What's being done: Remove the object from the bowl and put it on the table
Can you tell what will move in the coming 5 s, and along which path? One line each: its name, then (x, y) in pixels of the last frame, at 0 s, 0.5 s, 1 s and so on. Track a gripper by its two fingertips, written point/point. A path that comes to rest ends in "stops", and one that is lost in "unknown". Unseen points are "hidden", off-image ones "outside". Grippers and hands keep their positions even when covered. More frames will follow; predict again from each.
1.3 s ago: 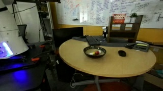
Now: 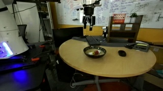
red, yellow and white glue stick: (94, 53) (95, 53) (95, 53) (95, 53) (95, 53) (95, 53) (95, 52) (90, 47) (81, 42) (75, 43) (74, 45)
gripper: (91, 31)/(85, 29) (94, 37)/(88, 34) (94, 39)/(89, 37) (98, 47)/(92, 44) (100, 52)/(94, 48) (101, 55)/(95, 52) (100, 55)/(98, 53) (96, 49)/(94, 48) (84, 43)/(82, 42) (80, 44)/(78, 43) (77, 46)/(75, 45)

